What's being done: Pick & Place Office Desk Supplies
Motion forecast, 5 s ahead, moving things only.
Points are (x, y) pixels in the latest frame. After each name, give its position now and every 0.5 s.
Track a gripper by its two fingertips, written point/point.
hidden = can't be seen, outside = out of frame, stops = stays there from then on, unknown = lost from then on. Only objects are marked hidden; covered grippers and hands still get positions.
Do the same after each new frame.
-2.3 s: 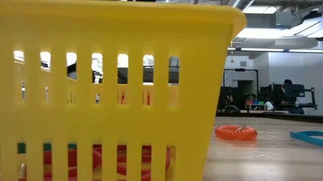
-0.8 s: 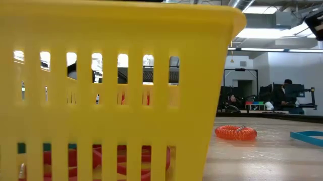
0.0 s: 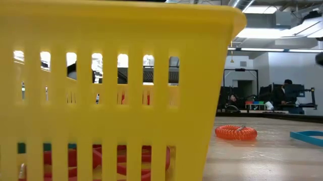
red rubber band: hidden hidden hidden hidden hidden hidden hidden (293, 15) (258, 4) hidden hidden

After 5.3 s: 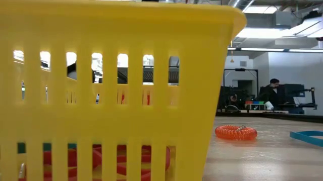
red rubber band: hidden hidden hidden hidden hidden hidden hidden hidden (108, 48) (110, 69) (118, 105)
black gripper: outside outside outside outside outside outside outside outside (103, 35)/(108, 37) (98, 52)/(115, 59) (95, 53)/(123, 62)

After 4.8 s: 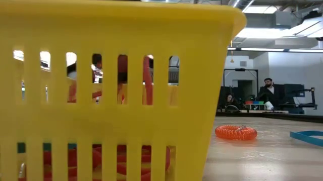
red rubber band: (111, 85) (129, 133) stops
black gripper: (94, 65)/(120, 75) (96, 35)/(126, 43) outside outside outside outside outside (221, 91)/(231, 92) (213, 111)/(229, 113) (215, 116)/(235, 120) (214, 114)/(234, 118)

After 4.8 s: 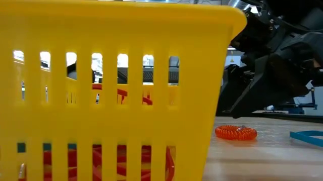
orange coil keychain: (236, 133) (236, 133) (236, 133) (235, 134) (238, 134) (243, 124) (229, 58) hidden hidden hidden hidden
black gripper: (214, 114)/(234, 118) (214, 114)/(234, 118) (212, 122)/(233, 128) (210, 125)/(227, 133) (216, 128)/(226, 133) (228, 116)/(236, 121) (216, 64)/(224, 69) (184, 43)/(191, 46) (161, 33)/(168, 36) (140, 35)/(146, 39) (119, 38)/(125, 41)

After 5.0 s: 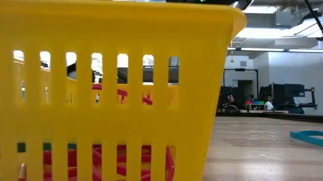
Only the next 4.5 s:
black gripper: (119, 38)/(125, 41) (94, 54)/(100, 55) (100, 60)/(106, 63) stops

